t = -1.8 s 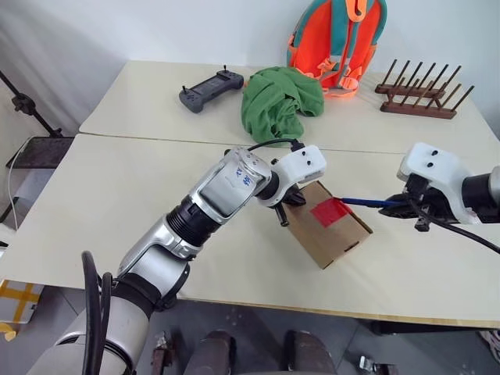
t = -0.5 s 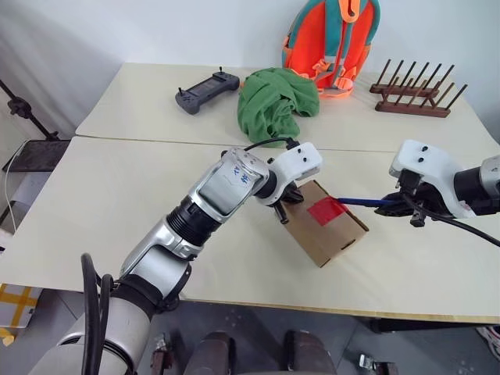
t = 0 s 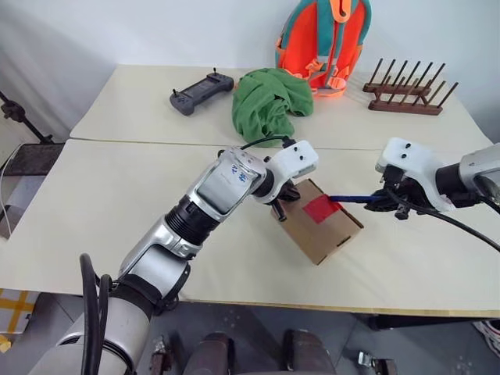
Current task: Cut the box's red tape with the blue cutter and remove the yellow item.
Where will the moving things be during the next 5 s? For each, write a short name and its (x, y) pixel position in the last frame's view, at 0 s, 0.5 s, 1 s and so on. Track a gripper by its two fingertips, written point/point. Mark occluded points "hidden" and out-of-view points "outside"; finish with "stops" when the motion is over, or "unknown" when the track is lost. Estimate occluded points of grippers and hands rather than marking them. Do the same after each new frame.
blue cutter: (362, 199) (356, 195) (372, 205) (388, 224) (380, 213) (375, 202) (389, 205) (396, 211) (388, 221) (395, 224) (392, 222)
left gripper: (300, 195)/(299, 198) (300, 195)/(299, 198) (306, 195)/(305, 198) (305, 194)/(305, 197) (305, 193)/(305, 196) (305, 191)/(305, 194) (309, 191)/(308, 195) (298, 190)/(297, 193) (283, 187)/(282, 191) (275, 197)/(274, 200) (281, 213)/(280, 215)
right gripper: (371, 195)/(364, 207) (362, 191)/(355, 202) (381, 200)/(374, 213) (391, 219)/(385, 232) (391, 209)/(383, 221) (389, 200)/(380, 211) (399, 207)/(391, 214) (407, 201)/(392, 212) (408, 187)/(380, 206) (358, 197)/(347, 213) (336, 212)/(331, 225)

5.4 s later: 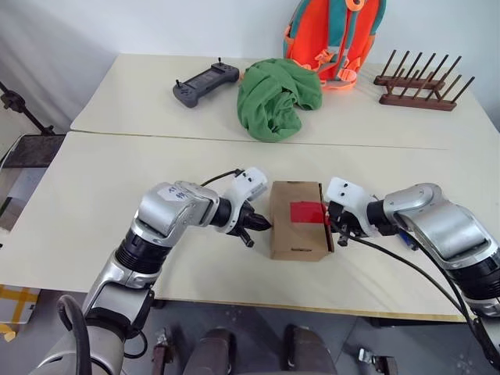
cardboard box with red tape: (301, 220) (301, 220) (301, 220) (305, 221) (305, 221) (305, 221) (303, 220) (303, 220) (303, 220) (310, 215) (320, 209)
left gripper: (272, 224)/(271, 227) (266, 195)/(266, 197) (287, 192)/(286, 194) (291, 192)/(290, 194) (292, 195)/(291, 197) (293, 196)/(292, 198) (293, 195)/(292, 197) (295, 195)/(294, 198) (297, 195)/(296, 198) (298, 194)/(297, 196) (300, 192)/(299, 194)
right gripper: (328, 212)/(325, 224) (356, 196)/(351, 203) (346, 179)/(327, 199) (348, 198)/(332, 218) (369, 198)/(348, 216) (327, 213)/(324, 216) (320, 202)/(318, 205) (322, 209)/(320, 213) (323, 217)/(321, 220) (328, 213)/(326, 216) (337, 201)/(335, 204)

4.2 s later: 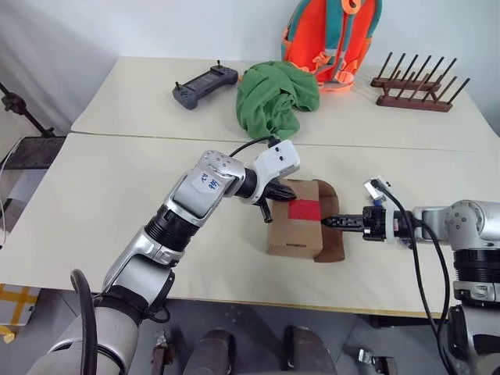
cardboard box with red tape: (303, 220) (314, 213) (325, 206) (332, 196) (332, 190) (327, 190) (329, 188) (332, 186) (333, 193) (334, 201) (338, 207)
left gripper: (297, 195)/(296, 198) (299, 193)/(298, 195) (301, 191)/(300, 193) (300, 188)/(300, 190) (303, 179)/(303, 182) (315, 162)/(315, 165) (314, 181)/(313, 184) (303, 191)/(302, 194) (292, 198)/(291, 201) (284, 204)/(283, 207) (279, 203)/(278, 208)
right gripper: (322, 220)/(320, 223) (332, 208)/(330, 211) (341, 196)/(339, 199) (346, 178)/(343, 181) (339, 168)/(337, 171) (334, 167)/(331, 170) (341, 161)/(338, 164) (352, 152)/(350, 156) (359, 169)/(357, 172) (358, 190)/(356, 193) (370, 198)/(364, 204)

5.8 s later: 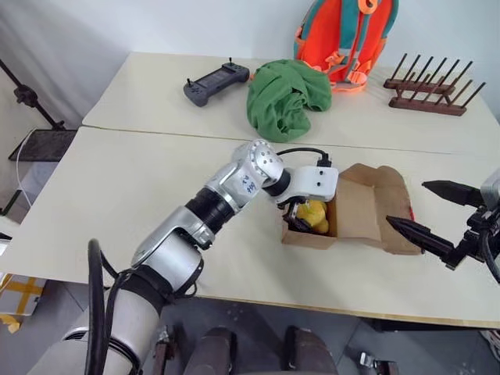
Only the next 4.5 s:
cardboard box with red tape: (345, 211) (352, 181) (342, 187) (334, 184) (325, 166) (318, 185) (310, 204) (305, 207) stops
yellow plush toy: (310, 214) (323, 186) (309, 191) (309, 191) (302, 164) (302, 157) (301, 149) (214, 159) (194, 175) (193, 176)
left gripper: (310, 205)/(312, 229) (325, 177)/(327, 187) (310, 187)/(311, 198) (310, 181)/(312, 190) (302, 156)/(303, 164) (302, 149)/(303, 156) (301, 142)/(303, 148) (215, 152)/(217, 158) (192, 165)/(205, 184) (189, 166)/(212, 198)
right gripper: (422, 184)/(386, 218) (430, 187)/(392, 220) (428, 171)/(392, 205) (423, 173)/(387, 206) (420, 174)/(385, 207) (411, 179)/(379, 215) (403, 185)/(373, 223) (393, 178)/(371, 219) (384, 176)/(368, 216) (382, 180)/(370, 219)

